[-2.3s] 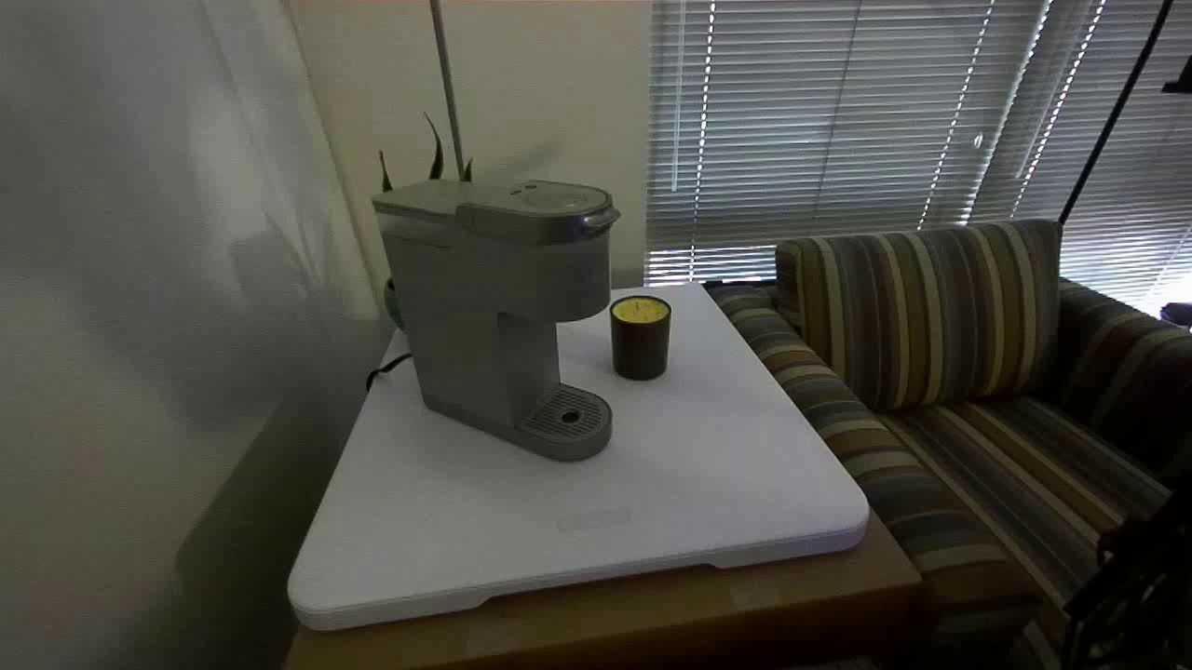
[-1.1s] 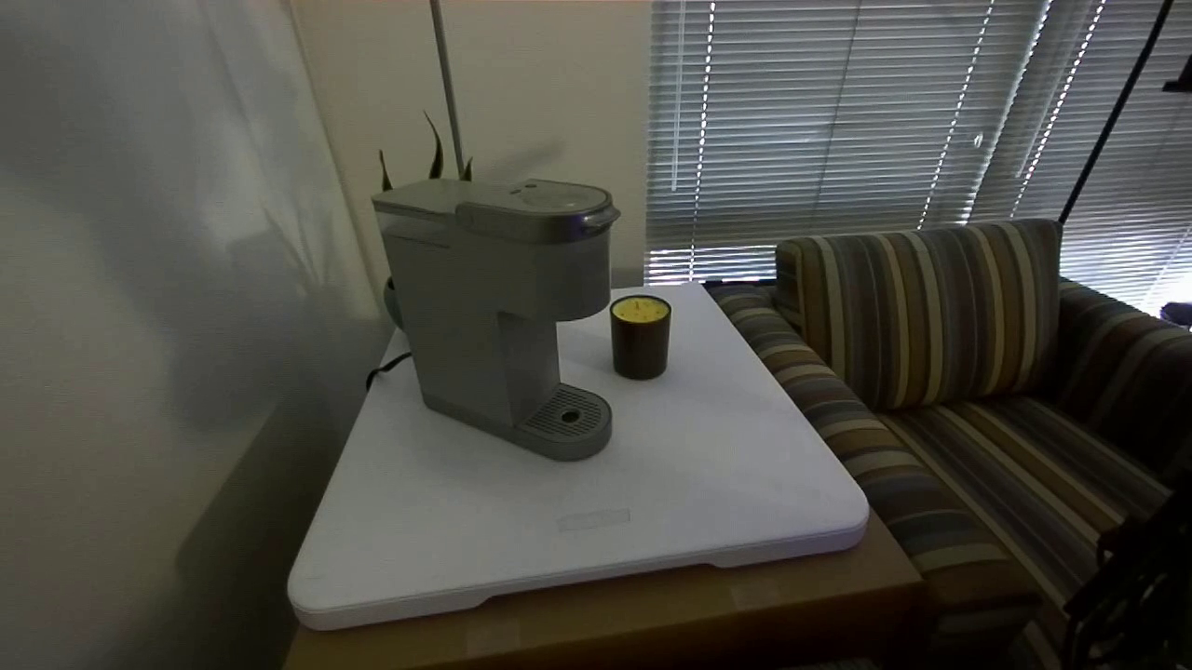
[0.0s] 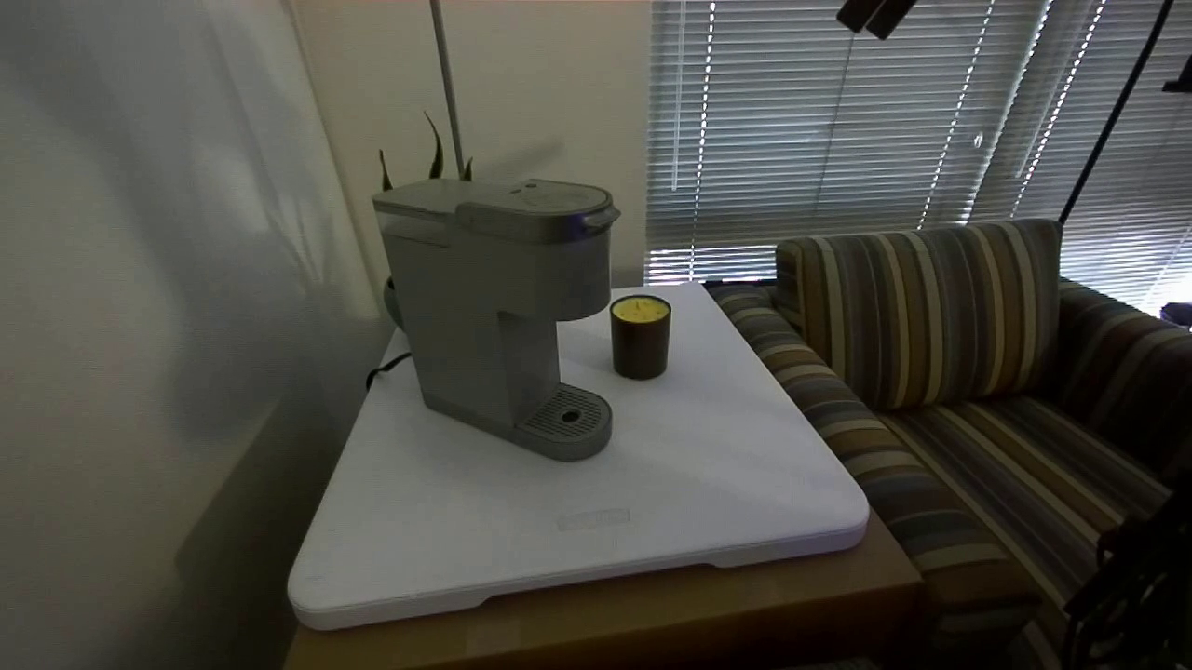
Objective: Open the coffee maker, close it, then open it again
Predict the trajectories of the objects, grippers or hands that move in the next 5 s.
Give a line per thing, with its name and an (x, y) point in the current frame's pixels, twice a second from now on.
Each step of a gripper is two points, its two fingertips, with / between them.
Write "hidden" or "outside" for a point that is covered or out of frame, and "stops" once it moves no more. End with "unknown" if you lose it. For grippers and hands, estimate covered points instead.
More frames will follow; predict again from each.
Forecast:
gripper: (869, 28)/(848, 25) (832, 30)/(799, 19) (748, 74)/(700, 45) (731, 80)/(676, 29) (742, 146)/(678, 97) (738, 185)/(673, 112) (719, 166)/(659, 85) (685, 207)/(628, 135) (644, 237)/(618, 210) (625, 234)/(624, 233) (632, 222)/(631, 222)

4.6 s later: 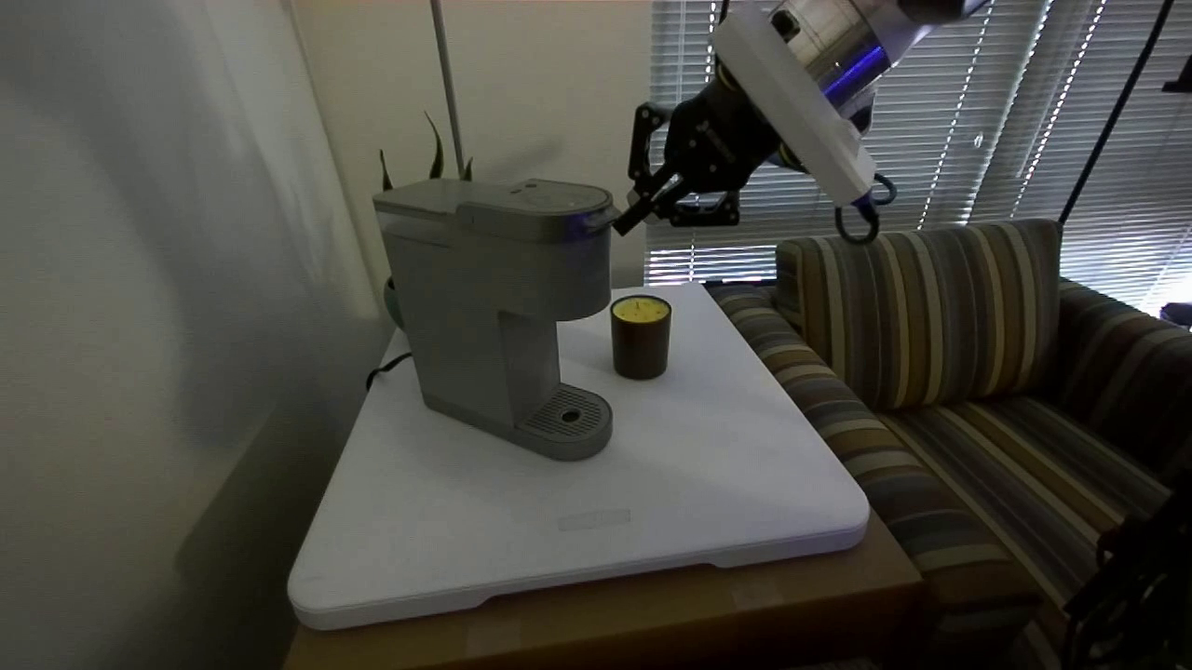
grey coffee maker: (495, 313) (495, 313) (495, 313) (495, 313) (494, 311) (488, 302) (484, 292) stops
gripper: (625, 234)/(624, 233) (633, 220)/(632, 219) (632, 246)/(632, 245) (627, 242)/(626, 241) (623, 229)/(622, 228) (617, 203)/(616, 203) (598, 157)/(598, 157) (571, 139)/(570, 138) (557, 52)/(556, 51) outside (539, 2)/(538, 1)

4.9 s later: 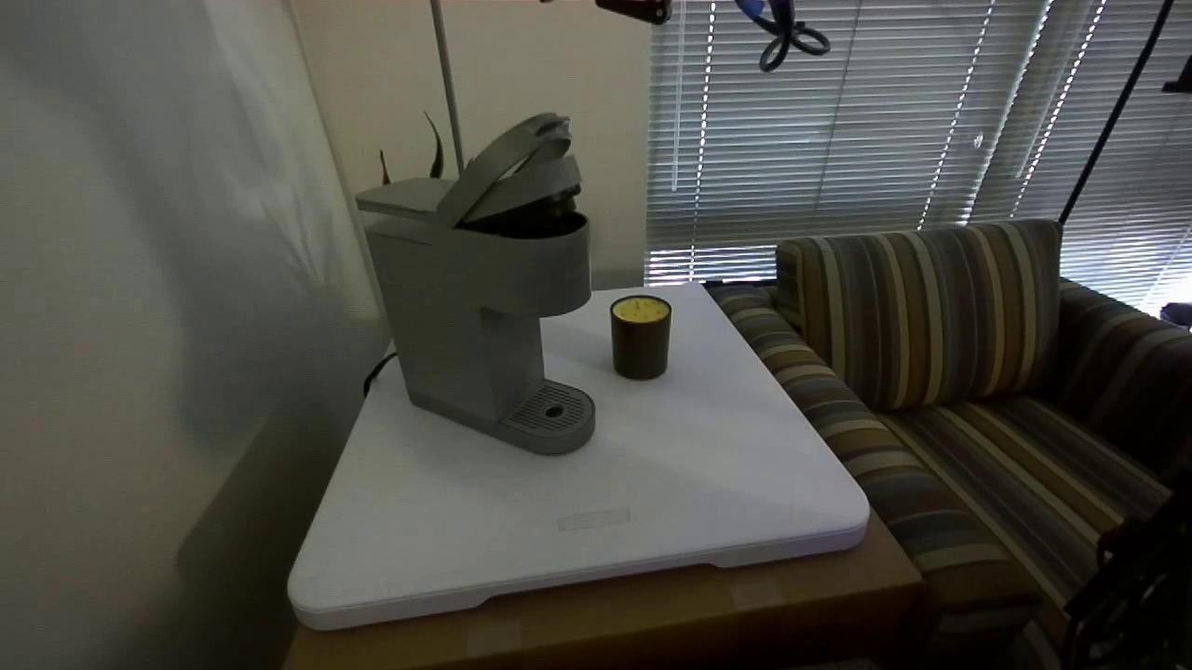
gripper: outside (521, 62)/(520, 62) (518, 126)/(517, 126) (554, 131)/(553, 130) (581, 155)/(581, 155) (593, 170)/(592, 169) (594, 179)/(594, 179) (657, 253)/(657, 252) (691, 199)/(691, 198) (644, 70)/(643, 70) (547, 63)/(546, 62)

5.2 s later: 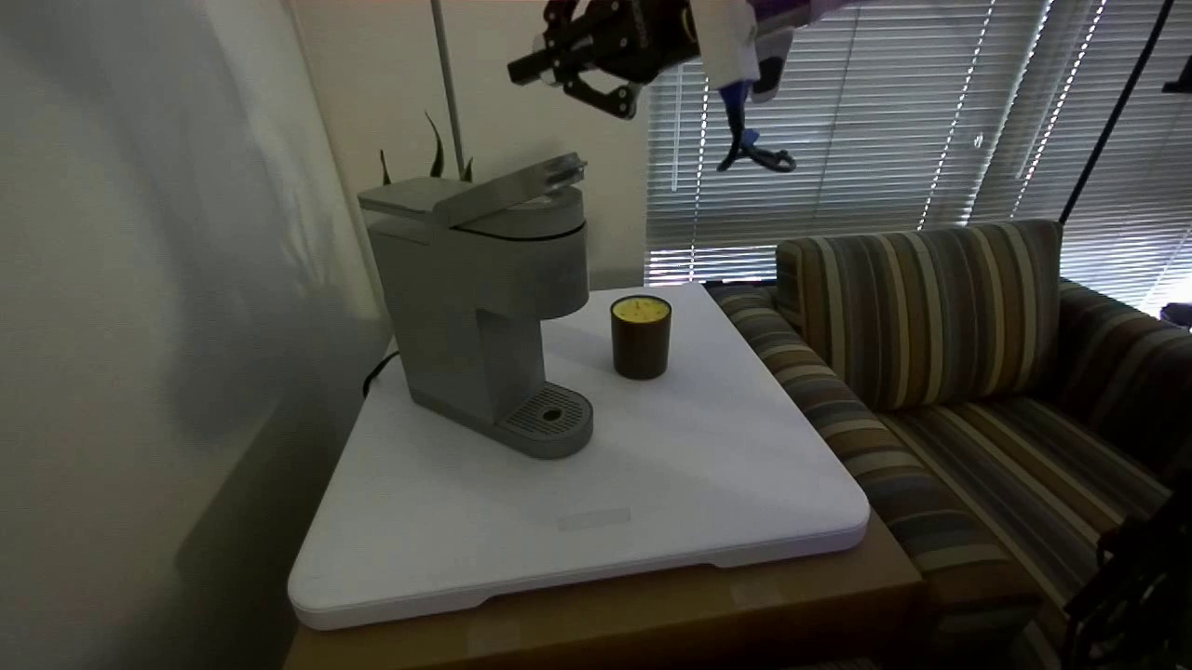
gripper: (516, 87)/(515, 86) (518, 115)/(518, 114) (543, 159)/(542, 158) (548, 170)/(548, 169) (552, 175)/(552, 174) (577, 200)/(577, 199) (582, 216)/(582, 215) (588, 213)/(587, 213) (589, 187)/(589, 187) (604, 156)/(603, 155) (701, 205)/(701, 205)

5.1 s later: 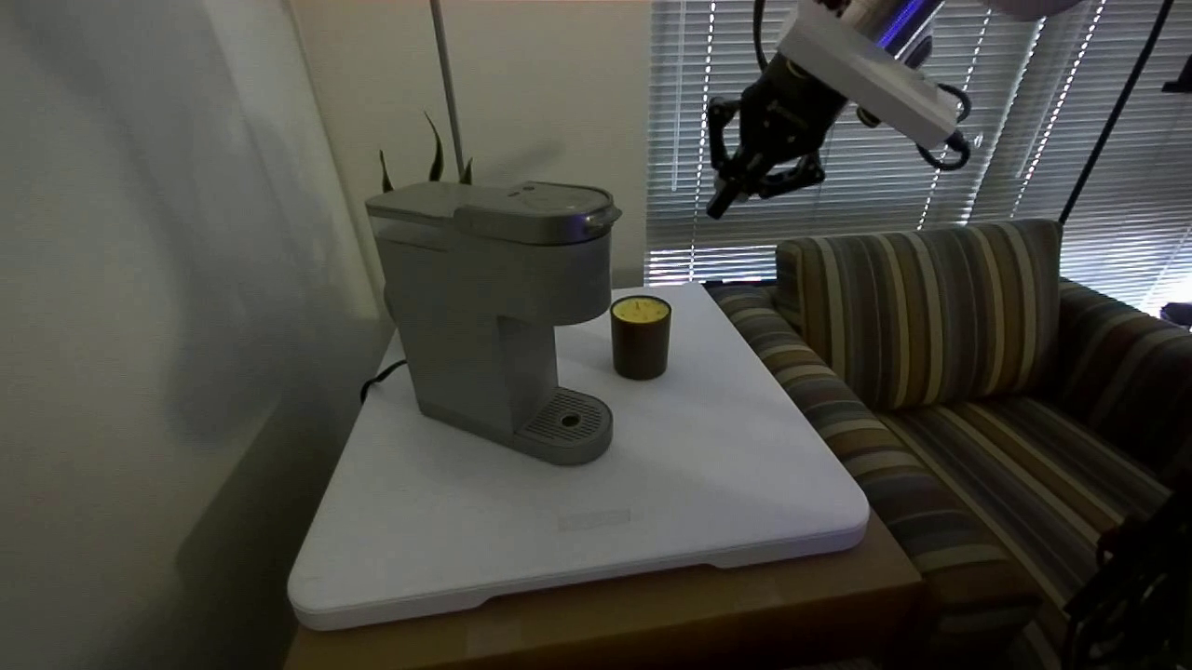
grey coffee maker: (492, 316) (492, 316) (492, 316) (492, 316) (492, 316) (490, 316) (490, 315) (488, 307) (485, 301) (483, 294) (482, 287)
gripper: (713, 213)/(712, 213) (701, 195)/(701, 195) (668, 226)/(668, 225) (640, 251)/(639, 251) (619, 253)/(619, 252) (613, 248)/(612, 247) (614, 239)/(614, 239) (611, 201)/(610, 200) (602, 177)/(601, 177) (590, 160)/(589, 159) (571, 122)/(570, 121)

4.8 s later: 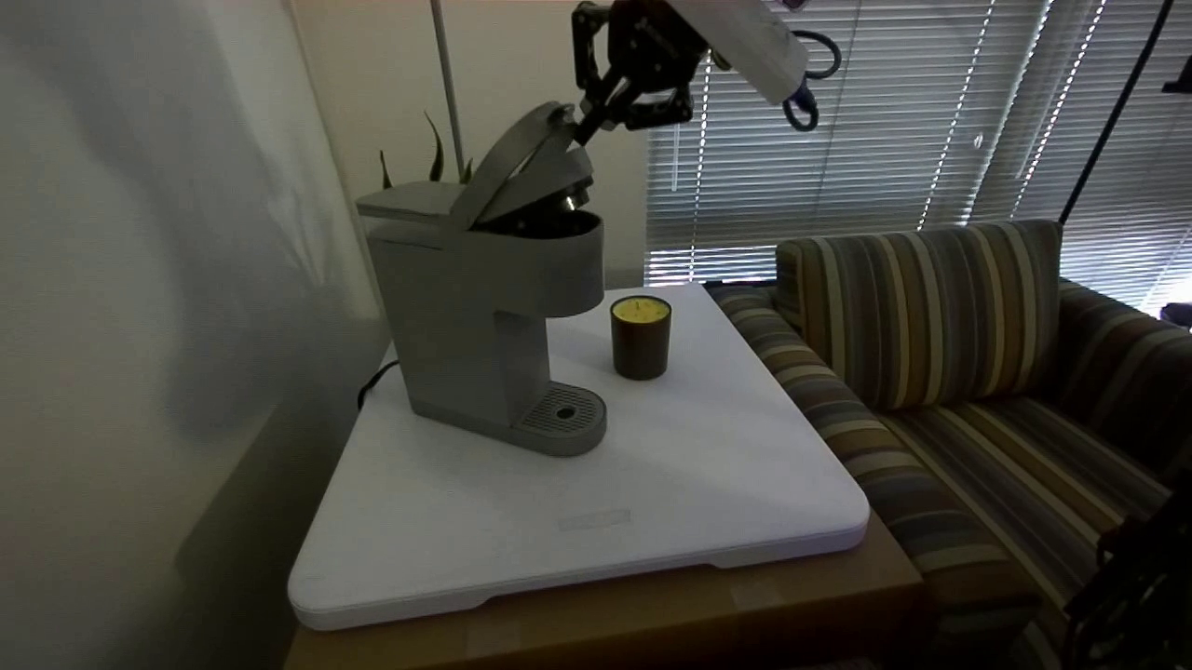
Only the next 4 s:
gripper: (578, 137)/(577, 136) (564, 97)/(563, 97) (551, 62)/(550, 61) (548, 55)/(547, 54) (583, 31)/(582, 30) outside (636, 2)/outside (648, 3)/outside (658, 1)/outside

